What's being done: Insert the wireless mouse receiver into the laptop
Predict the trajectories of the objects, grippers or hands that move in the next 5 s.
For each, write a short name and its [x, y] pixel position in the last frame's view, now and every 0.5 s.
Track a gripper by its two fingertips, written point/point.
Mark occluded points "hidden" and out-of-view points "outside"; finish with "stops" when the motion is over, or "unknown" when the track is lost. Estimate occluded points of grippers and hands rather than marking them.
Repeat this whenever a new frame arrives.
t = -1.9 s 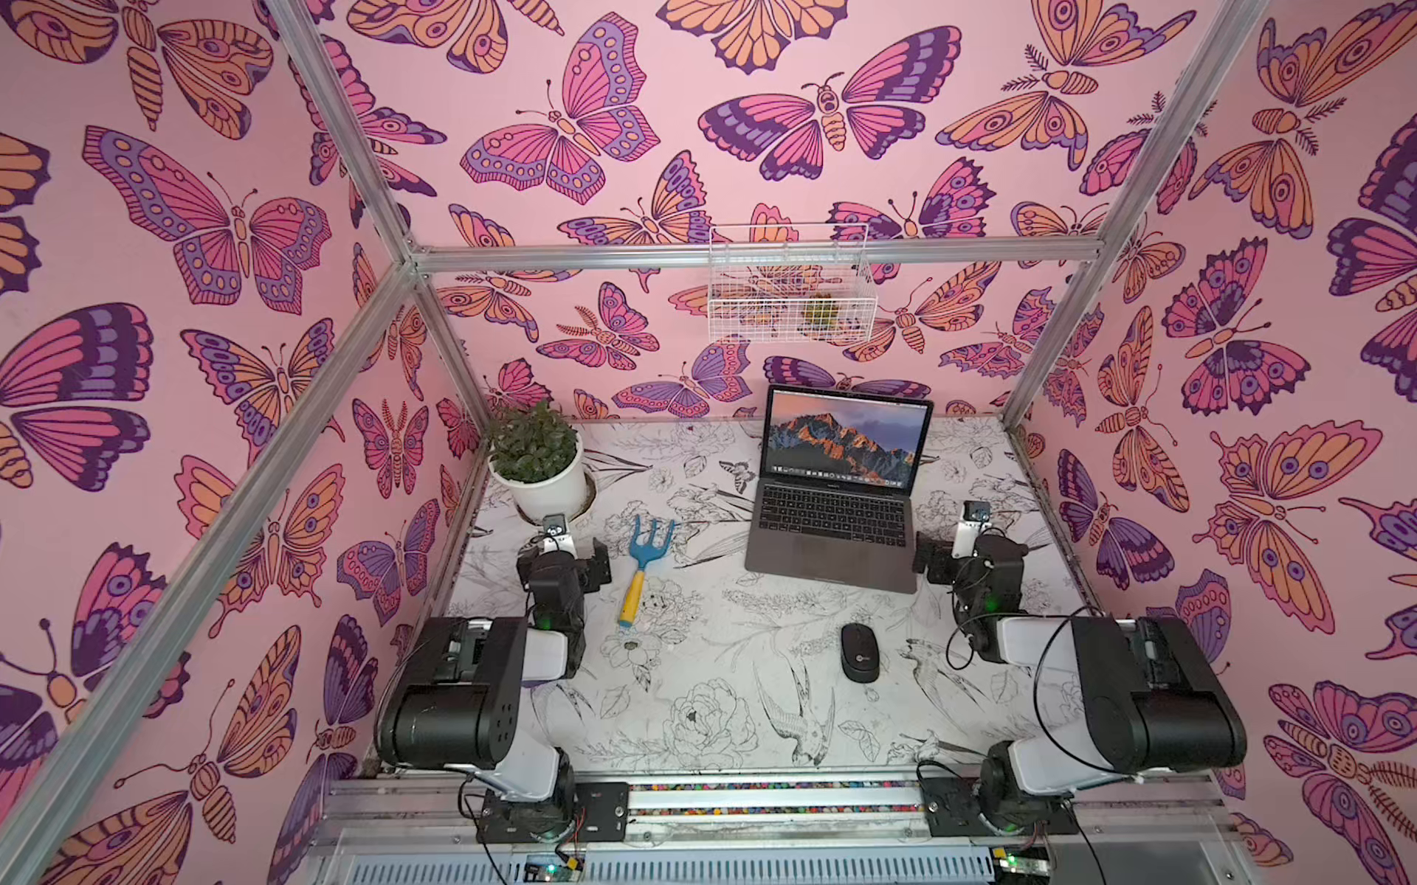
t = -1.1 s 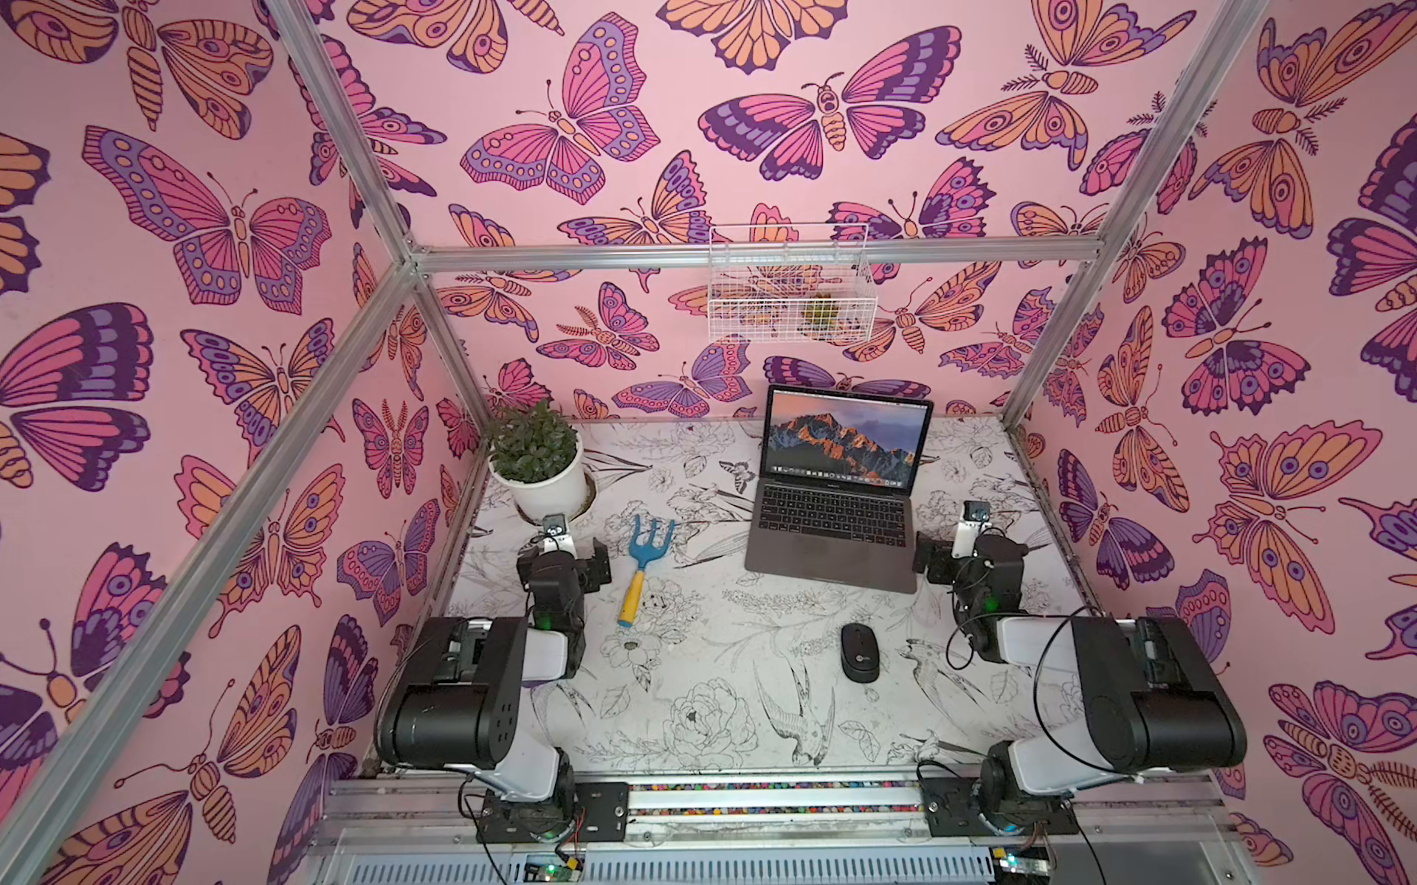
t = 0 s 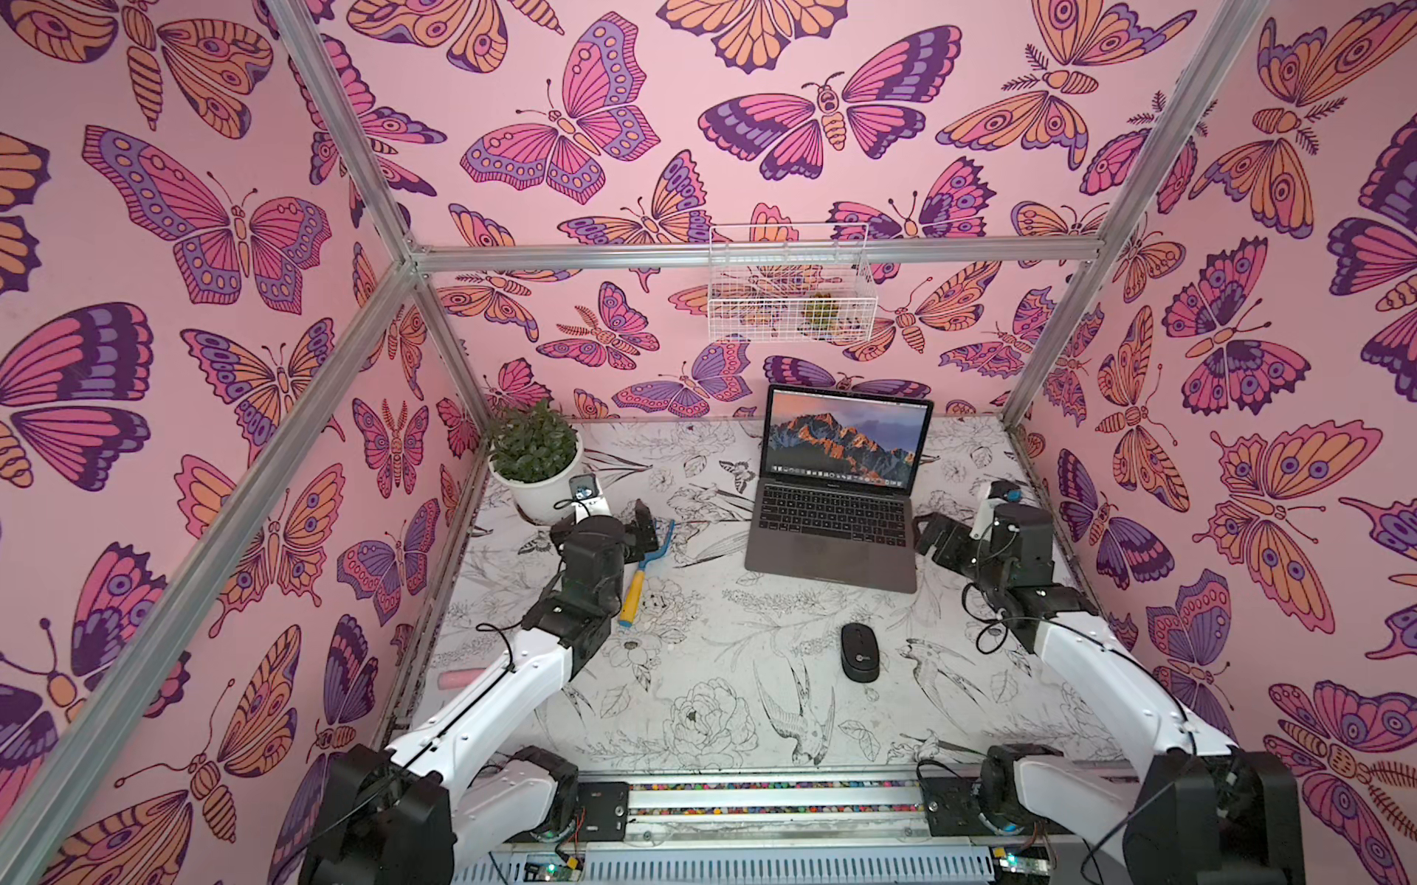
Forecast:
black wireless mouse: [859, 653] [859, 653] [859, 653] [859, 653] [868, 573] [845, 580] [820, 590] [799, 589] [775, 558] stops
robot's left gripper: [577, 514]/[636, 503] [619, 579]/[670, 558] [625, 589]/[676, 569] [638, 586]/[688, 570] [709, 530]/[754, 563] [780, 550]/[792, 606] [807, 583]/[811, 610] [804, 586]/[809, 603] [778, 575]/[784, 586] stops
robot's right gripper: [915, 521]/[960, 541] [826, 660]/[883, 656] [833, 666]/[888, 666] [842, 662]/[876, 664] [862, 576]/[892, 577] [819, 603]/[838, 590] [805, 620]/[818, 608] [813, 585]/[836, 567] [805, 603]/[825, 549] [791, 587]/[803, 553] [788, 582]/[799, 553]

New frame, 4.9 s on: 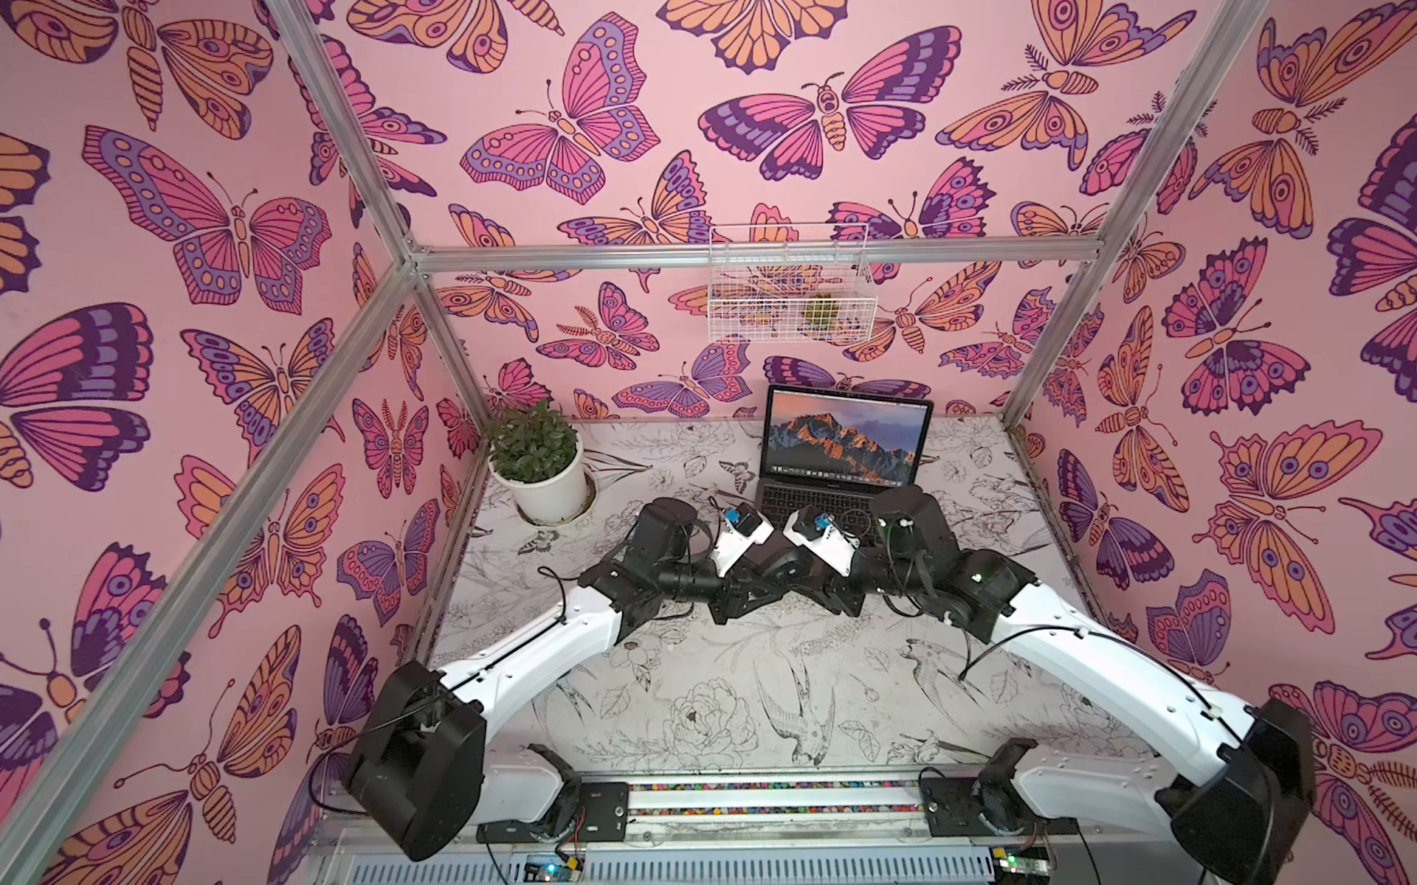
black wireless mouse: [777, 566] [777, 566] [782, 565] [786, 564] [768, 564] [759, 553] [751, 542] [742, 531] stops
black battery cover: hidden hidden hidden hidden [797, 619] [777, 624] [757, 628] [737, 633] stops
robot's left gripper: [778, 585]/[784, 595] [776, 583]/[781, 594] [781, 582]/[786, 593] [782, 579]/[787, 590] [768, 573]/[775, 581] [730, 566]/[740, 573] [724, 556]/[735, 561] [741, 532]/[753, 538] stops
robot's right gripper: [787, 583]/[800, 551] [796, 579]/[802, 562] [805, 580]/[811, 564] [807, 576]/[813, 560] [814, 559]/[820, 548] [813, 574]/[859, 559] [785, 572]/[819, 574] [742, 512]/[771, 520] [733, 509]/[753, 509] [732, 526]/[755, 515] [730, 520]/[753, 514]

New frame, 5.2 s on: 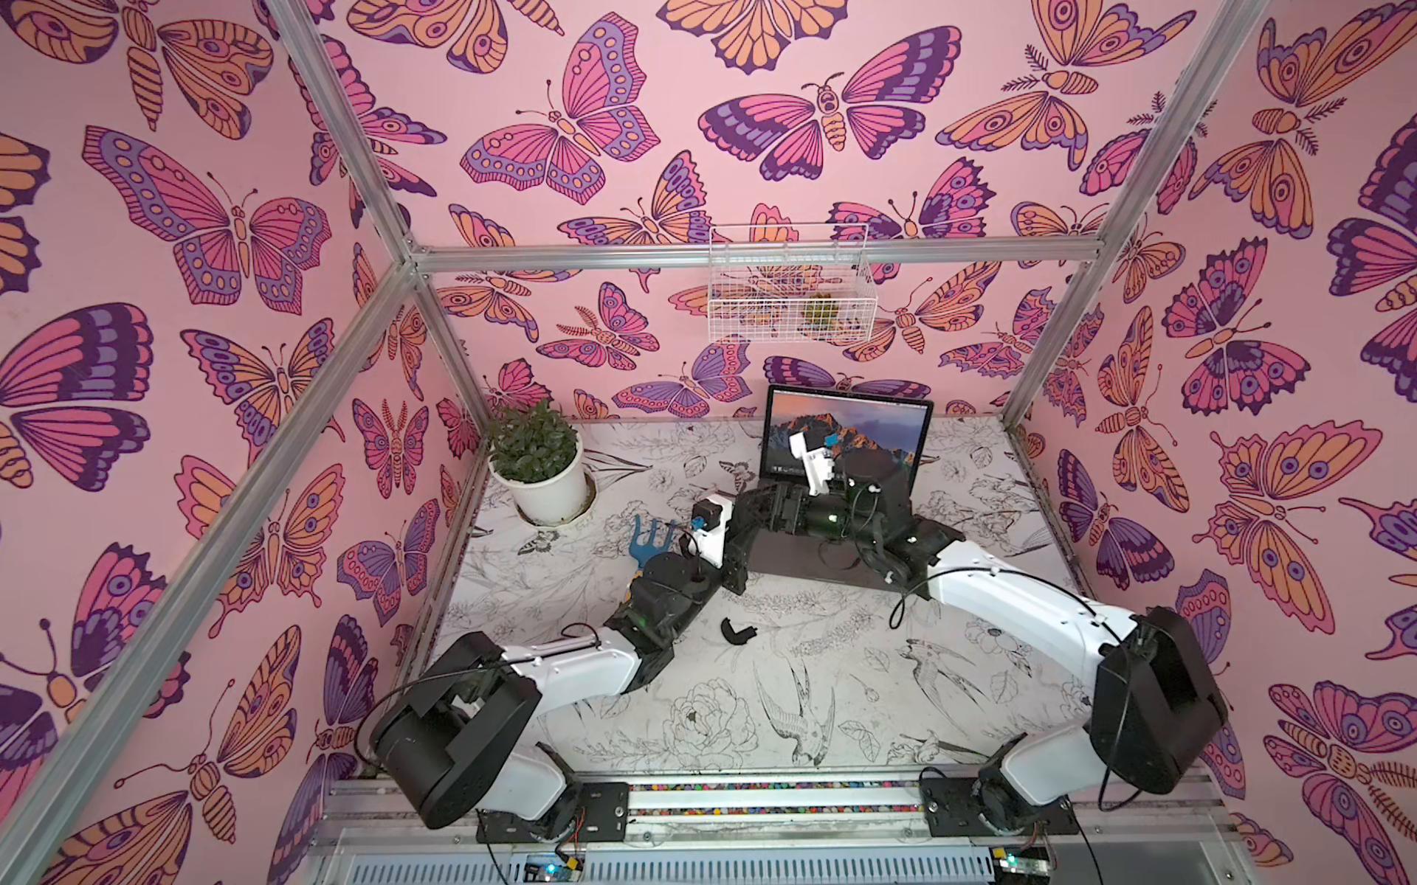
black wireless mouse: [744, 522] [749, 509] [754, 497] [757, 489] [757, 489] [757, 489] [757, 489] [759, 489] [754, 485] [748, 500] [746, 597]
robot's left gripper: [743, 517]/[757, 524] [736, 478]/[751, 483] [742, 479]/[757, 484] [746, 479]/[761, 485] [746, 479]/[761, 485] [746, 479]/[761, 485] [746, 478]/[762, 484] [749, 480]/[764, 487] [745, 476]/[760, 483] [742, 493]/[756, 501] [741, 587]/[749, 602]
robot's right gripper: [739, 499]/[759, 502] [778, 445]/[781, 471] [770, 469]/[769, 491] [766, 468]/[764, 484] [764, 466]/[762, 478] [762, 469]/[762, 479] [760, 472]/[760, 480] [767, 474]/[768, 481] [776, 482]/[777, 491] [797, 471]/[801, 500] [843, 517]/[884, 541]

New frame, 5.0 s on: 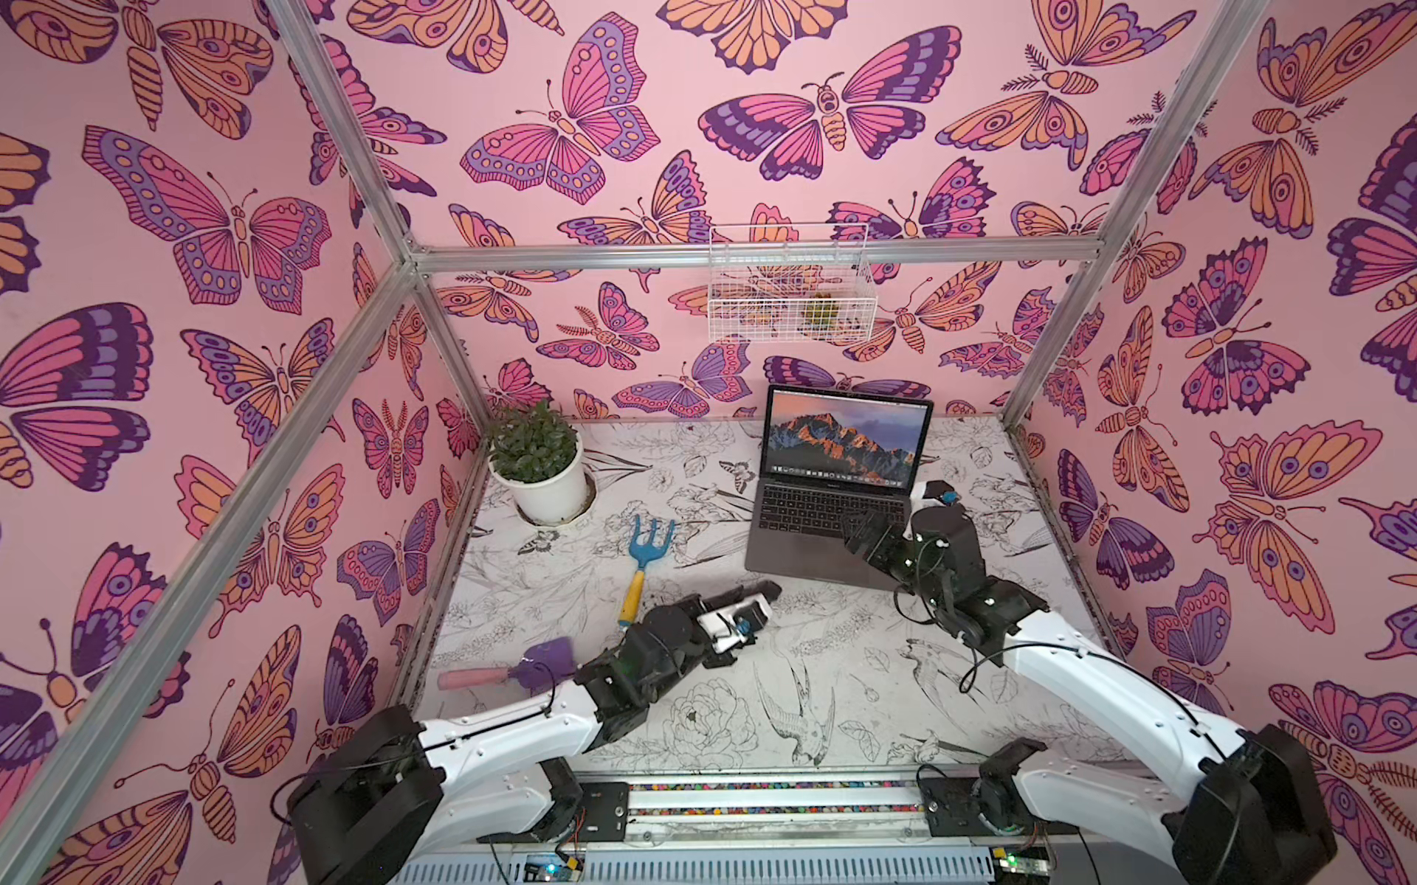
black wireless mouse: [746, 597] [733, 693] [731, 699] stops
open grey laptop: [837, 489] [837, 489] [837, 489] [837, 489] [834, 489] [809, 492] [768, 502] stops
robot's left gripper: [741, 587]/[749, 602] [728, 673]/[726, 689] [721, 676]/[711, 720] [694, 568]/[736, 614] [711, 525]/[759, 523] [721, 532]/[765, 528] [668, 545]/[716, 541] [654, 550]/[706, 540] [637, 591]/[688, 575] stops
robot's right gripper: [843, 517]/[884, 541] [828, 542]/[874, 546] [791, 579]/[837, 564] [877, 533]/[921, 555] [876, 526]/[917, 548] [828, 557]/[874, 566] [772, 593]/[822, 597] [754, 629]/[775, 619] [738, 637]/[753, 627] stops

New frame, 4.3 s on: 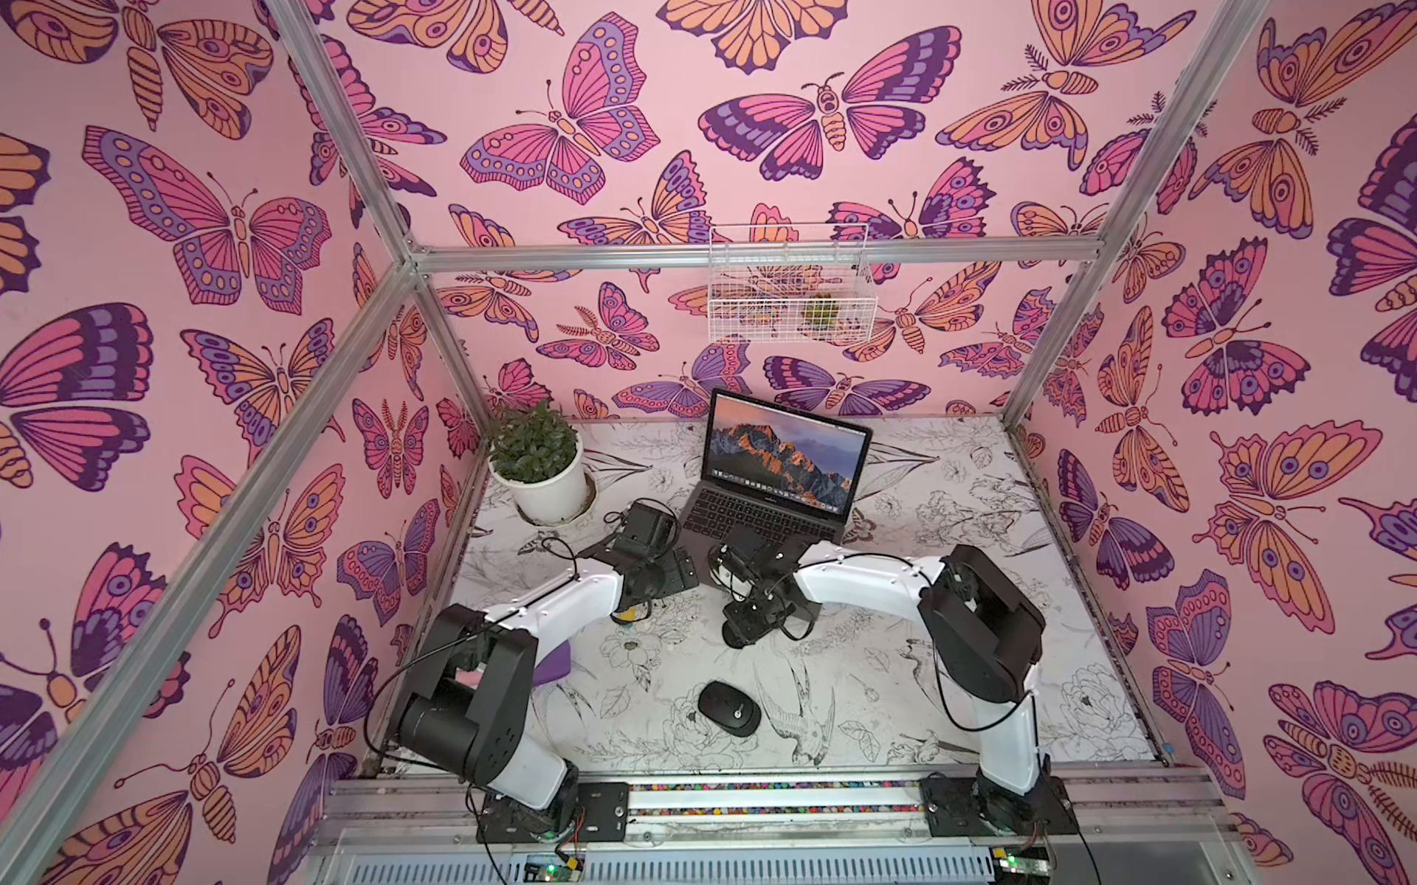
robot's left gripper: [637, 589]/[688, 572] [638, 592]/[689, 575] [643, 596]/[693, 578] [651, 599]/[700, 579] [668, 580]/[711, 554] [670, 541]/[711, 515] [653, 524]/[700, 503] [653, 510]/[700, 493] [649, 516]/[695, 498] [647, 519]/[692, 498] [652, 504]/[694, 481]
robot's right gripper: [736, 636]/[749, 628] [740, 636]/[750, 630] [738, 636]/[747, 629] [742, 633]/[749, 628] [803, 615]/[810, 612] [866, 602]/[874, 601] [852, 571]/[861, 567] [858, 593]/[877, 587] stops

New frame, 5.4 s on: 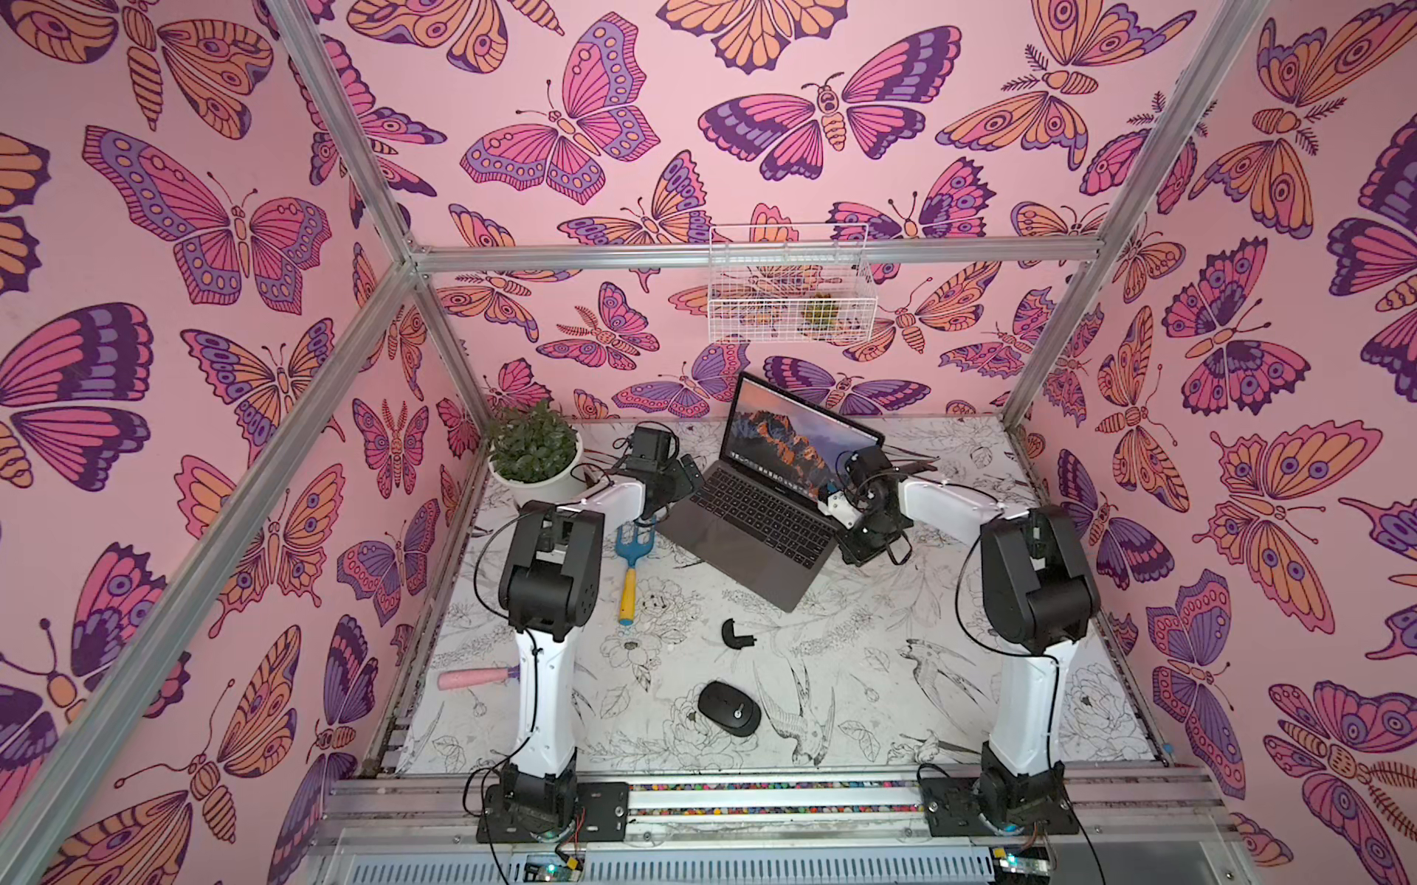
robot's left gripper: [661, 498]/[700, 475] [667, 489]/[706, 469] [670, 487]/[709, 469] [680, 486]/[720, 470] [683, 484]/[723, 469] [684, 484]/[723, 470] [674, 484]/[713, 468] [667, 489]/[707, 471] [668, 490]/[707, 473] [666, 499]/[707, 483] [670, 521]/[713, 506]
robot's right gripper: [845, 561]/[850, 558] [839, 556]/[843, 553] [835, 556]/[840, 552] [824, 551]/[828, 548] [821, 550]/[825, 546] [817, 552]/[827, 542] [807, 536]/[853, 527] [803, 516]/[845, 537] [788, 515]/[825, 541] [790, 504]/[825, 532] [833, 528]/[872, 555]

